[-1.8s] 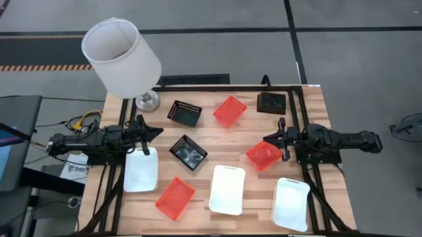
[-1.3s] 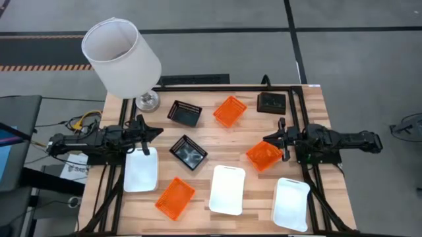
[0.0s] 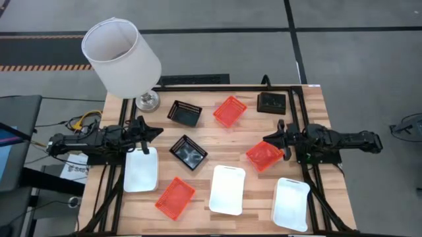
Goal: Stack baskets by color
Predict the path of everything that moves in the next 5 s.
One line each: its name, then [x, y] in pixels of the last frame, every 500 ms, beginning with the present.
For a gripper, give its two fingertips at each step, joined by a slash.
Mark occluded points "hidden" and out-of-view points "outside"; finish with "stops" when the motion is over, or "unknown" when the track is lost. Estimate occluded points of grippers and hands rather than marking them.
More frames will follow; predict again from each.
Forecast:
white plastic basket: [141, 170] [141, 170] [141, 170] [141, 170] [141, 170] [141, 170] [141, 170] [142, 169] [142, 169] [145, 167] [149, 162]
robot's left gripper: [164, 131]/[164, 131] [164, 130]/[164, 130] [156, 120]/[155, 122] [164, 125]/[164, 129] [148, 137]/[151, 143] [150, 136]/[154, 148] [146, 137]/[149, 149] [145, 142]/[147, 152] [145, 143]/[148, 149] [146, 148]/[146, 148] [147, 142]/[147, 142]
robot's right gripper: [263, 140]/[263, 138] [263, 139]/[263, 137] [269, 131]/[268, 127] [274, 130]/[273, 121] [265, 139]/[264, 131] [265, 141]/[264, 133] stops

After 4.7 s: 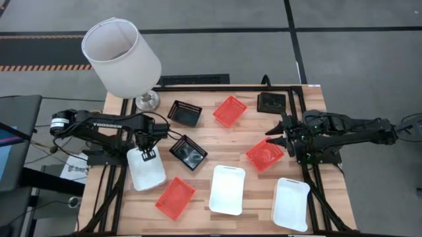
white plastic basket: [146, 167] [151, 158] [169, 163] [187, 168] [208, 179] [218, 183] [219, 187] [217, 192] [213, 191] [209, 190] [205, 186]
white plastic basket: [228, 190] [228, 190] [228, 190] [228, 190] [228, 190] [228, 190] [225, 190] [224, 192] [221, 193] [213, 191] [206, 187]
robot's left gripper: [146, 148]/[146, 148] [148, 137]/[148, 137] [156, 129]/[156, 129] [183, 141]/[183, 141] [213, 156]/[213, 156] [225, 160]/[225, 160] [228, 165]/[228, 165] [226, 170]/[226, 170] [223, 169]/[223, 169] [220, 170]/[220, 170] [217, 167]/[217, 167]

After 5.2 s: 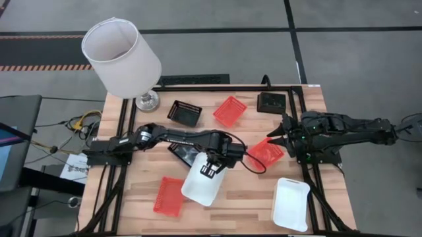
white plastic basket: [291, 204] [291, 204] [291, 204] [291, 204] [291, 204] [291, 204] [277, 200] [253, 194] [243, 189] stops
robot's left gripper: [217, 160]/[217, 161] [219, 155]/[215, 161] [220, 144]/[216, 155] [222, 122]/[221, 138] [184, 145]/[180, 163] [180, 164]/[181, 180] [194, 173]/[194, 187] [186, 161]/[185, 174] [201, 157]/[202, 169] [235, 158]/[236, 170] [244, 160]/[246, 171]
robot's right gripper: [267, 142]/[267, 136] [267, 142]/[267, 136] [267, 140]/[267, 135] [269, 129]/[268, 123] [289, 153]/[290, 149] [288, 185]/[290, 180] [283, 202]/[285, 197] [248, 193]/[250, 188] [246, 190]/[247, 185] [262, 204]/[262, 199] [271, 215]/[272, 209]

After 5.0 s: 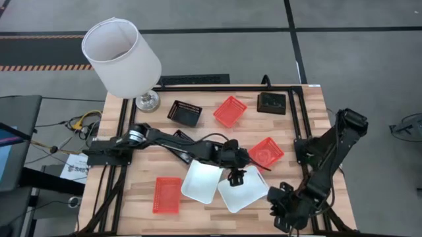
white plastic basket: [202, 178] [202, 178] [197, 174] stops
white plastic basket: [202, 178] [202, 178] [197, 175] stops
white plastic basket: [243, 189] [243, 186] [239, 184] [230, 176] [215, 151] [201, 154] [195, 159] [194, 166] [194, 171] stops
robot's left gripper: [244, 160]/[246, 171] [240, 163]/[240, 172] [236, 169]/[236, 171] [243, 167]/[243, 167] [207, 133]/[207, 133] [182, 139]/[182, 139] [182, 151]/[182, 151] [185, 157]/[185, 157] [184, 162]/[184, 162] stops

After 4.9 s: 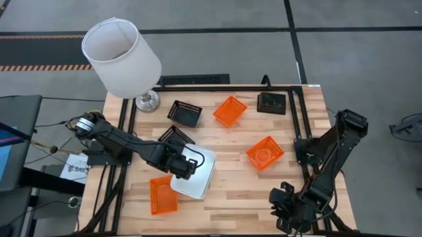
robot's left gripper: [183, 161]/[183, 161] [186, 163]/[186, 163] [183, 165]/[183, 165] [185, 166]/[185, 166] [184, 165]/[184, 165] [182, 165]/[182, 165] [181, 163]/[181, 163] [183, 161]/[186, 163] [176, 153]/[183, 160] [166, 156]/[172, 163] [177, 164]/[182, 171]
robot's right gripper: [272, 214]/[273, 209] [272, 214]/[273, 209] [272, 214]/[273, 209] [272, 214]/[273, 209] [272, 214]/[273, 209] [272, 214]/[273, 209] [272, 214]/[273, 209] [272, 214]/[273, 209] [267, 210]/[268, 205] [259, 202]/[261, 197] [258, 201]/[259, 195]

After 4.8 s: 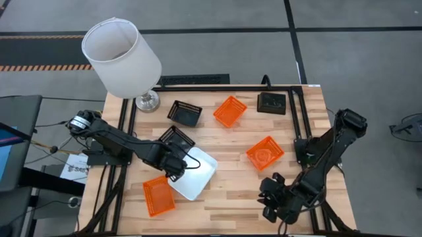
white plastic basket: [193, 174] [206, 180] [212, 182] [215, 183] [218, 185] [222, 186] [228, 187] [231, 188] stops
white plastic basket: [193, 174] [206, 180] [212, 182] [215, 184] [218, 185] [222, 187] [228, 188] [231, 188] stops
white plastic basket: [193, 174] [206, 180] [212, 181] [215, 183] [218, 185] [222, 186] [228, 187] [231, 188] stops
robot's left gripper: [169, 159]/[174, 166] [188, 165]/[193, 172] [191, 162]/[196, 168] [185, 164]/[190, 171] [194, 172]/[198, 180] [206, 174]/[210, 182] [215, 169]/[218, 176] [193, 141]/[197, 149] [172, 126]/[177, 133] [162, 123]/[169, 128] [162, 122]/[168, 126]
robot's right gripper: [258, 201]/[260, 196] [255, 197]/[257, 192] [238, 177]/[241, 173] [235, 174]/[238, 170] [228, 171]/[230, 167] [225, 157]/[227, 152] [237, 137]/[240, 133] [252, 127]/[256, 124] [253, 128]/[257, 125] [251, 129]/[255, 126] [250, 128]/[253, 125]

